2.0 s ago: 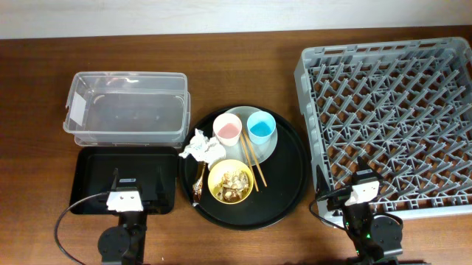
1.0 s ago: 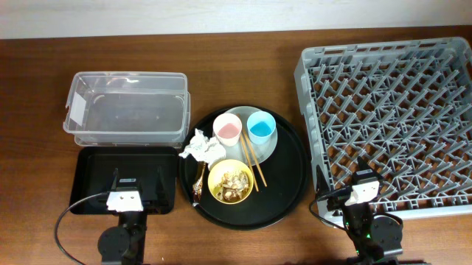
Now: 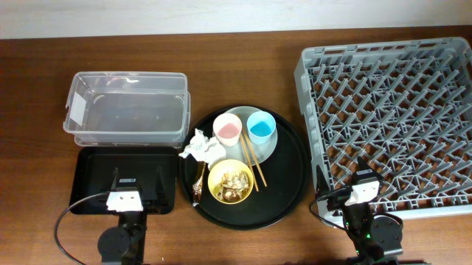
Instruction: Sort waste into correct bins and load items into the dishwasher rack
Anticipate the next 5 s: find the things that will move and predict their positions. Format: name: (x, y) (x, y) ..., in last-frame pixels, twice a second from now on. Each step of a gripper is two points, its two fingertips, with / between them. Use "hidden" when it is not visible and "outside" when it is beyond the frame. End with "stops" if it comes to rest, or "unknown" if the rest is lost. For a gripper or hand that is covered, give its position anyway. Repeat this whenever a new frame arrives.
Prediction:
robot's left gripper: (117, 170)/(157, 168) (122, 169)/(165, 174) (140, 157)/(180, 166) (159, 171)/(177, 175) (152, 170)/(170, 173) (174, 161)/(192, 164) (189, 151)/(213, 155) (193, 146)/(217, 150) (192, 152)/(215, 156) (198, 159)/(204, 160) (201, 146)/(201, 146)

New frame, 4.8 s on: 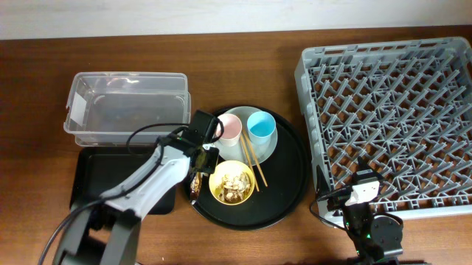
large crumpled white napkin: hidden hidden (118, 72) (121, 89) (124, 106) stops
brown and gold wrapper: (196, 182) hidden hidden hidden (133, 122) stops
robot's left gripper: (201, 158)/(201, 158) (189, 123)/(189, 123) (139, 81)/(139, 81) (117, 87)/(138, 80) (166, 143)/(180, 141) (178, 155)/(191, 155) (188, 150)/(200, 152) (189, 145)/(202, 147) (188, 150)/(202, 153) (189, 153)/(204, 156) (197, 155)/(197, 155)

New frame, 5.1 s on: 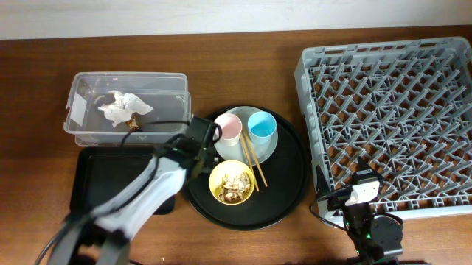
yellow bowl: (232, 183) (232, 183) (232, 183) (232, 183) (232, 183) (232, 183) (219, 180) (210, 177) stops
food scraps: (234, 187) (234, 187) (234, 187) (234, 187) (234, 187) (234, 187) (222, 184) (213, 182) (212, 182) hidden hidden
robot's left gripper: (196, 150)/(196, 150) (153, 112)/(153, 112) (134, 112)/(156, 107) (168, 131)/(185, 130) (215, 182)/(226, 184) (216, 177)/(225, 179) (202, 174)/(210, 175) (191, 170)/(199, 171) (231, 166)/(232, 166) (229, 165)/(237, 165) (227, 172)/(235, 172)

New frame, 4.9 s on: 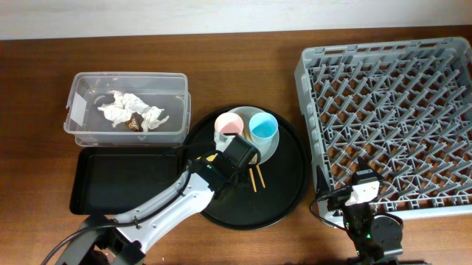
yellow bowl: (209, 177) (206, 176) (203, 175) (199, 174) (200, 174) (195, 171) (164, 162) (134, 153) (127, 158) (132, 166) (132, 166)
food scraps: hidden hidden hidden hidden hidden hidden hidden (116, 158) (119, 168) (122, 187) (123, 189)
robot's left gripper: (228, 169)/(237, 169) (220, 184)/(226, 184) (208, 184)/(219, 184) (218, 168)/(230, 168) (221, 172)/(225, 172) (224, 166)/(224, 166) (202, 142)/(202, 142) (142, 134)/(142, 134) (126, 147)/(126, 147) (123, 160)/(123, 160) (123, 159)/(123, 159)

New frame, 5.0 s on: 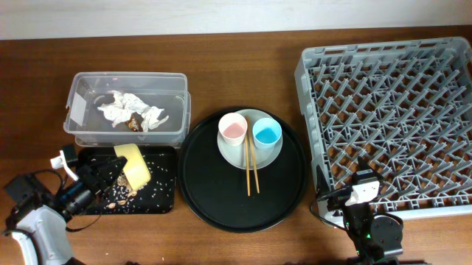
yellow bowl: (132, 166) (129, 158) (130, 158) (133, 162) (159, 169) (185, 176) (212, 181) (222, 182) stops
robot's left gripper: (123, 159)/(123, 159) (117, 155)/(117, 155) (116, 154)/(116, 154) (117, 155)/(117, 155) (115, 153)/(115, 153) (182, 151)/(182, 151) (236, 179)/(236, 179) (225, 178)/(244, 181) (205, 153)/(233, 155) (167, 132)/(207, 124) (168, 132)/(208, 125)

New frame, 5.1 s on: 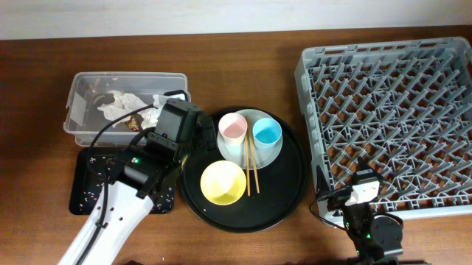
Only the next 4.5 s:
robot's right gripper: (319, 166)/(357, 158) (309, 170)/(343, 158) (315, 184)/(345, 175) (295, 170)/(309, 171) (259, 176)/(271, 173) (254, 175)/(264, 173) (255, 177)/(262, 176) (257, 179)/(261, 178) (259, 181)/(261, 181) (255, 179)/(256, 179)

